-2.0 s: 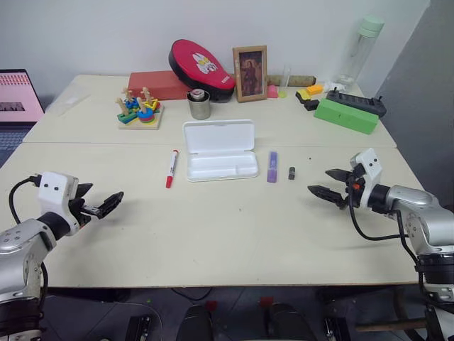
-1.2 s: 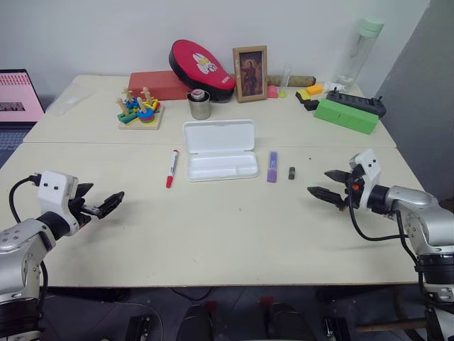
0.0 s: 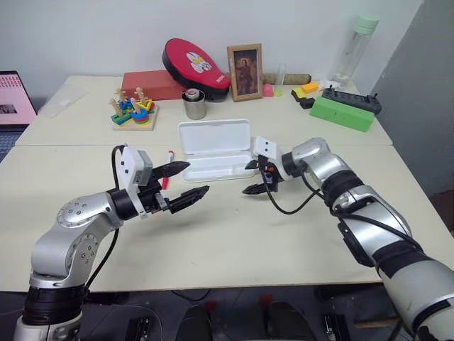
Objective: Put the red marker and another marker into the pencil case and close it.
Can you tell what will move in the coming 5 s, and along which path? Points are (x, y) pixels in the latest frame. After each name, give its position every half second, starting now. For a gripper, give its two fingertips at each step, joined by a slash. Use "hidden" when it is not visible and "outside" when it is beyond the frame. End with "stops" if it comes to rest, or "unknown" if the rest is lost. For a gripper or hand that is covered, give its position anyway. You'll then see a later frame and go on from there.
white plastic pencil case: (220, 151) (219, 151) (219, 151) (214, 167) (209, 182) (218, 190) (219, 192) stops
left gripper: (190, 163)/(209, 187) (188, 162)/(209, 184) (184, 161)/(208, 182) (164, 180)/(188, 200) (144, 199)/(169, 218) (142, 192)/(167, 212) (143, 189)/(168, 209) (141, 184)/(166, 202) (128, 171)/(157, 177) (140, 172)/(164, 176) (153, 171)/(170, 174)
right gripper: (245, 168)/(242, 192) (242, 171)/(240, 189) (240, 174)/(238, 186) (239, 189)/(238, 199) (238, 205)/(238, 211) (243, 216)/(243, 223) (239, 220)/(239, 228) (237, 211)/(237, 228) (230, 164)/(230, 199) (230, 128)/(224, 163) (231, 116)/(222, 150)

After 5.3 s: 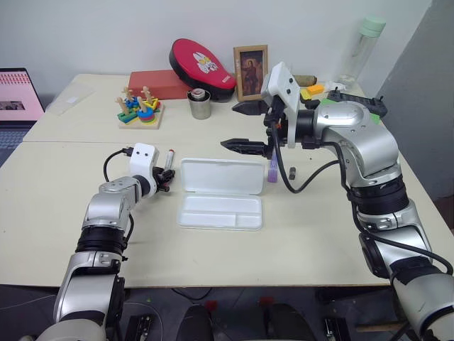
red and white marker: (168, 168) (162, 166) (202, 177) (222, 194) (221, 203) stops
purple highlighter: (272, 167) (272, 167) (272, 167) (272, 167) (272, 167) (272, 167) (272, 167) (272, 167) (271, 166) (274, 162) (246, 143)
left gripper: (161, 170)/(174, 173) (156, 169)/(165, 171) (195, 176)/(200, 183) (216, 189)/(218, 198) (218, 195)/(219, 206) (224, 183)/(229, 205) (225, 148)/(241, 171) (220, 129)/(243, 146) (215, 126)/(239, 142) (213, 124)/(238, 141) (174, 164)/(194, 187)
right gripper: (232, 109)/(221, 143) (234, 108)/(223, 143) (260, 132)/(251, 166) (276, 148)/(265, 179) (279, 151)/(266, 182) (285, 144)/(270, 169) (290, 144)/(268, 157) (286, 160)/(264, 166) (278, 167)/(264, 169) (278, 161)/(267, 164) (248, 138)/(239, 149)

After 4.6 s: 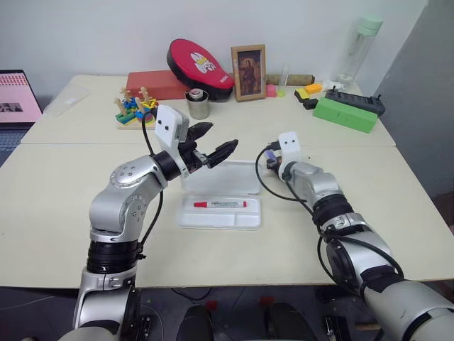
purple highlighter: (275, 161) (238, 138) (221, 178) (209, 207) (207, 212) (204, 217) (206, 221) stops
left gripper: (213, 124)/(238, 141) (165, 174)/(183, 199) (153, 198)/(171, 224) (146, 214)/(165, 241) (146, 212)/(165, 239) (146, 210)/(166, 237) (153, 207)/(172, 233) (178, 189)/(195, 217) (218, 156)/(238, 180) (233, 150)/(253, 174) (231, 152)/(249, 177)
right gripper: (279, 160)/(268, 163) (240, 133)/(231, 145) (220, 172)/(214, 184) (205, 201)/(201, 213) (201, 206)/(198, 218) (197, 211)/(194, 223) (196, 194)/(189, 226) (196, 161)/(191, 202) (302, 151)/(277, 161) (299, 173)/(281, 177) (300, 167)/(292, 170)

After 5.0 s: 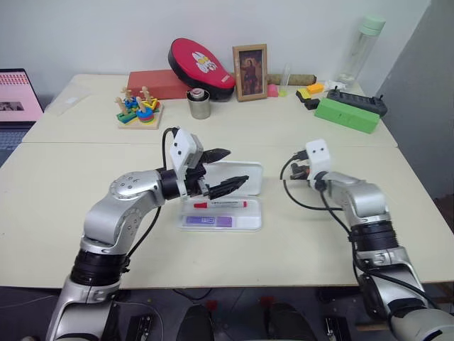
white plastic pencil case: (220, 195) (220, 195) (220, 195) (220, 195) (220, 195) (220, 195) (220, 196) (219, 198) (219, 199) (218, 206) (218, 211)
small dark gray eraser: (296, 168) (273, 185) (263, 200) (252, 215) (249, 219) (249, 220) (249, 220) (249, 220) (249, 220) hidden hidden
left gripper: (231, 152)/(249, 177) (195, 186)/(209, 213) (200, 185)/(213, 213) (205, 184)/(217, 213) (204, 178)/(218, 205) (200, 167)/(218, 191) (193, 161)/(212, 183) (184, 156)/(205, 177) (176, 151)/(198, 171) (177, 160)/(198, 181) (176, 165)/(197, 185)
right gripper: (300, 167)/(292, 170) (270, 183)/(268, 187) (258, 197)/(256, 201) (246, 212)/(244, 216) (240, 192)/(236, 204) (235, 154)/(226, 180) (233, 150)/(225, 172) (231, 154)/(227, 167) (230, 158)/(228, 162) (228, 181)/(227, 184) (228, 199)/(227, 202)

